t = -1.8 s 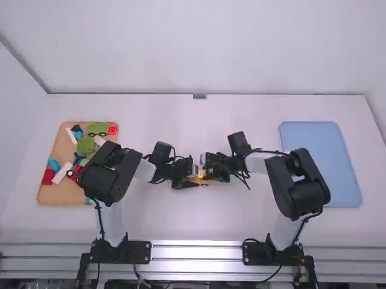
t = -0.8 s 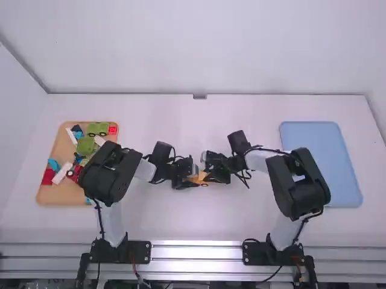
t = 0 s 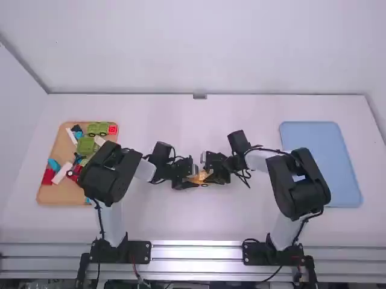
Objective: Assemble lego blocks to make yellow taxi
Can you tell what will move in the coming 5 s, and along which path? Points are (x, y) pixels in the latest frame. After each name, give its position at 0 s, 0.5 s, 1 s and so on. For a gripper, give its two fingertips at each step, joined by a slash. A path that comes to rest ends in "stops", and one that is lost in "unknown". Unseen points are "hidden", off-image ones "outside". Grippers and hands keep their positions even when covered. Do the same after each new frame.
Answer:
robot's right gripper: (204, 180)/(204, 169) (202, 180)/(202, 168) (203, 178)/(203, 171) (203, 180)/(204, 173) (202, 180)/(203, 168) (208, 171)/(208, 171) (205, 176)/(205, 176) (203, 176)/(203, 176) (203, 174)/(203, 174) (205, 156)/(213, 132) (212, 150)/(226, 130)

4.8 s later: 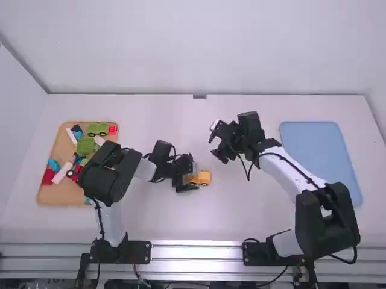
robot's left gripper: (198, 165)/(199, 187) (188, 163)/(191, 184) (157, 132)/(169, 152) (91, 130)/(117, 124) (78, 140)/(104, 132) (99, 149)/(111, 146) (100, 152)/(112, 149) (101, 154)/(111, 151) (102, 156)/(111, 153) stops
robot's right gripper: (212, 150)/(224, 130) (212, 148)/(226, 128) (210, 141)/(224, 121) (201, 141)/(214, 119) stops

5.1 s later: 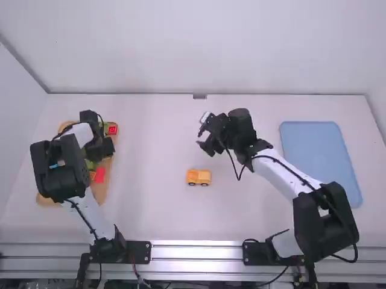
small yellow lego block: (106, 153) hidden (152, 129) (177, 132) (180, 131) (181, 130) (183, 128) (194, 125) (184, 145) (177, 160) hidden
robot's left gripper: (104, 157)/(110, 155) (97, 135)/(104, 134) (156, 129)/(161, 132) (179, 132)/(182, 138) (181, 129)/(183, 135) (182, 131)/(184, 136) (179, 129)/(187, 147) (157, 137)/(175, 147) (116, 132)/(143, 134) (97, 151)/(127, 149) (100, 152)/(130, 150)
robot's right gripper: (197, 141)/(210, 120) (187, 130)/(201, 107) (185, 129)/(189, 108) (185, 137)/(180, 120) (182, 136)/(178, 125) (181, 133)/(179, 127) (179, 125)/(179, 120) (193, 121)/(197, 118) (180, 137)/(185, 132) (172, 164)/(174, 158) (168, 175)/(169, 169)

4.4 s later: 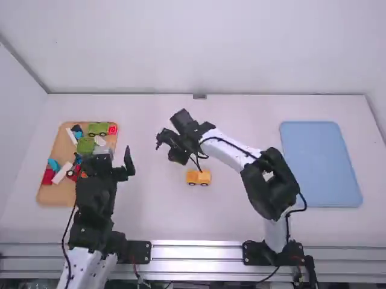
small yellow lego block: (177, 160) hidden hidden hidden hidden (174, 173) stops
robot's left gripper: (98, 149)/(128, 147) (99, 152)/(129, 150) (100, 151)/(130, 150) (100, 151)/(130, 150) (100, 152)/(130, 150) (106, 149)/(135, 150) (118, 147)/(145, 152) (147, 147)/(165, 162) (169, 157)/(175, 178) (171, 159)/(175, 180) (172, 166)/(175, 182)
robot's right gripper: (171, 158)/(174, 152) (168, 174)/(169, 168) (172, 180)/(173, 173) (171, 178)/(171, 172) (167, 183)/(169, 162) (162, 165)/(166, 143) (184, 139)/(194, 116) (209, 143)/(228, 125) (229, 141)/(253, 131) stops

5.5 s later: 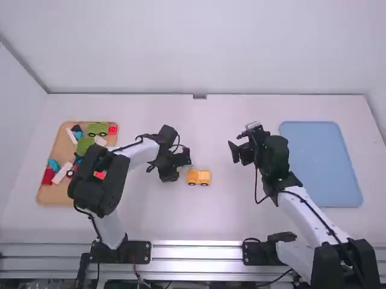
robot's left gripper: (172, 169)/(175, 180) (172, 167)/(176, 177) (168, 169)/(172, 174) (167, 168)/(173, 168) (166, 176)/(170, 170) (169, 177)/(170, 171) (169, 185)/(172, 163) (161, 177)/(167, 154) (152, 139)/(170, 119) (192, 144)/(194, 124) (189, 139)/(203, 116)

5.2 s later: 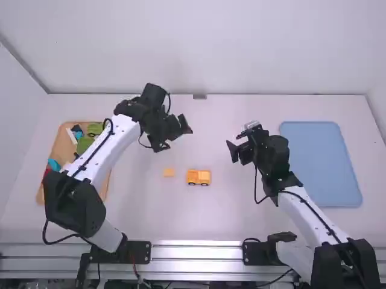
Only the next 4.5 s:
small yellow lego block: (169, 173) (169, 173) (169, 173) (169, 173) (169, 173) (169, 173) (169, 173) (169, 173) (169, 173) (177, 174)
robot's left gripper: (168, 145)/(190, 132) (151, 131)/(172, 144) (166, 145)/(169, 167) (166, 157)/(167, 178) (168, 160)/(168, 183) (172, 167)/(172, 178) (172, 169)/(172, 178) (170, 169)/(170, 178) (170, 171)/(170, 177) (176, 167)/(176, 174)
robot's right gripper: (227, 141)/(250, 130) (227, 141)/(250, 129) (227, 140)/(250, 127) (219, 141)/(240, 126) (217, 140)/(239, 125) (218, 141)/(239, 125) (218, 141)/(239, 126) (218, 141)/(239, 126) (218, 141)/(240, 126) (210, 163)/(224, 142)

